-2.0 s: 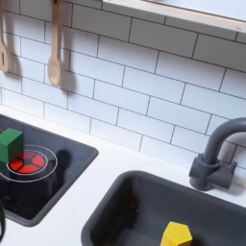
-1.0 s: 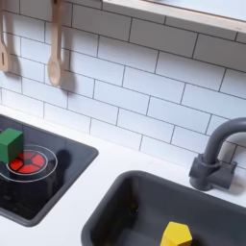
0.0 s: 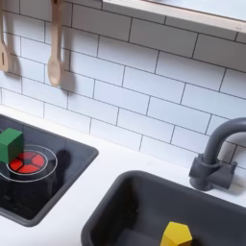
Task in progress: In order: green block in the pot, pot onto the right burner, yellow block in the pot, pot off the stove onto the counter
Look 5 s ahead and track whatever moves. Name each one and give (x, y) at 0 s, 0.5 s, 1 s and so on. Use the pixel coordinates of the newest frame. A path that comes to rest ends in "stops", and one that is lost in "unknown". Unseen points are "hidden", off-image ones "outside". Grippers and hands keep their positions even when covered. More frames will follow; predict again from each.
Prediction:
gripper: outside outside outside outside outside outside outside outside outside (3, 126) (4, 131)

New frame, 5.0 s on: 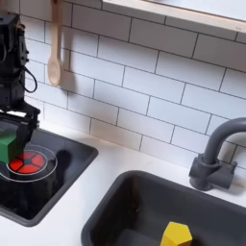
green block: (9, 146) (9, 146) (7, 147) (7, 144) (7, 128) (7, 110) hidden hidden hidden hidden hidden
gripper: (4, 131) (6, 137) (7, 140) (8, 143) (10, 121) (3, 97) outside outside outside outside outside

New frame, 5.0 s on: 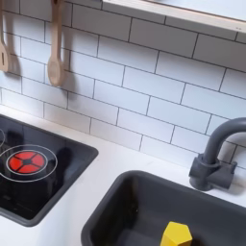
gripper: outside outside outside outside outside outside outside outside outside (0, 146) (16, 150)

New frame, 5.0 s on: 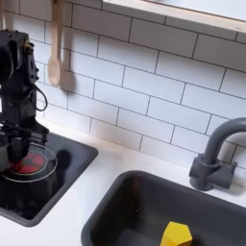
green block: hidden (3, 148) (12, 151) (20, 151) (24, 152) (26, 152) stops
silver metal pot: (1, 148) (5, 151) (11, 154) (16, 154) (19, 155) (22, 155) stops
gripper: (16, 150) (28, 157) (36, 162) (46, 164) (48, 164) (50, 163) (60, 140) (86, 147) (105, 170) (121, 194) (127, 200)

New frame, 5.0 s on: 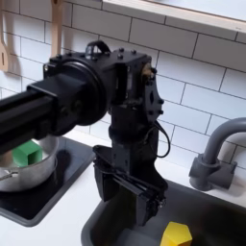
gripper: (127, 200) (127, 200) (128, 197) (134, 195) (155, 203) (172, 210) (178, 217) (178, 224) (177, 229) (176, 234) (175, 238)

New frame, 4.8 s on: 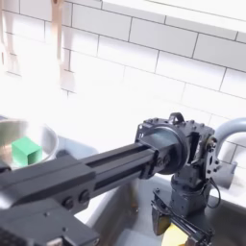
yellow pentagonal block: (176, 238) (178, 239) (180, 237) (182, 235) (188, 222) (167, 206) (147, 189) (127, 173) (101, 159) (79, 148) (59, 139)
gripper: (175, 237) (175, 239) (178, 234) (178, 233) (183, 216) (178, 205) (153, 185) (125, 165) (99, 155) (80, 143) (58, 132)

